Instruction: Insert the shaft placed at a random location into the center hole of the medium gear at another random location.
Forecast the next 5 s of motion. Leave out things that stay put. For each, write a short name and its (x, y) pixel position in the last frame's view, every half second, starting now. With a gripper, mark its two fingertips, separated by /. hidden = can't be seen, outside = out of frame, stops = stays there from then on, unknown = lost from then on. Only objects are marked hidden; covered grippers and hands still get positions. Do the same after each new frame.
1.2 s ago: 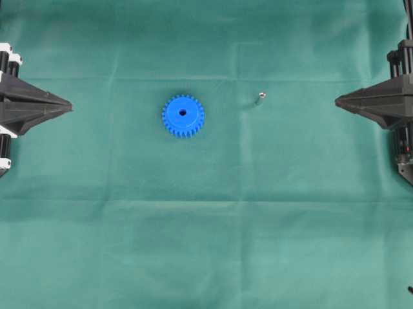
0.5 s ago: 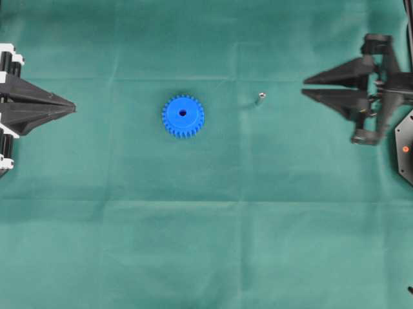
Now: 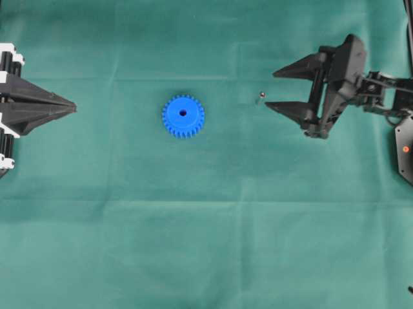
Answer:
small metal shaft: (260, 98) (260, 98) (260, 98) (262, 93) (264, 89) (249, 88) (203, 100) (179, 107) (179, 106) (180, 104) (181, 103)
robot's right gripper: (263, 105)/(271, 71) (253, 107)/(261, 76) (256, 96)/(257, 91) (259, 91)/(260, 86) (264, 82)/(266, 76) (248, 86)/(250, 80) (188, 101)/(189, 95) (170, 107)/(171, 101) (171, 104)/(171, 98) stops

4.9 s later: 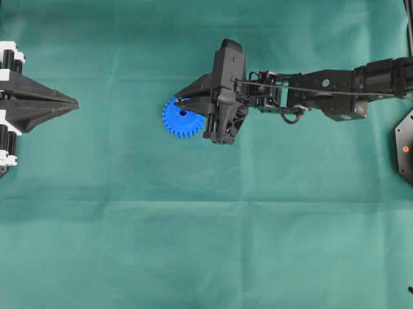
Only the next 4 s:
small metal shaft: (181, 103) (181, 102) (180, 101) (181, 105) (182, 107) (182, 109) stops
robot's right gripper: (173, 102)/(174, 97) (173, 102)/(174, 96) (172, 101)/(173, 95) (172, 104)/(173, 98) (173, 107)/(174, 101) (175, 110)/(176, 104) (176, 113)/(177, 107) (174, 118)/(177, 99) (170, 116)/(176, 83)

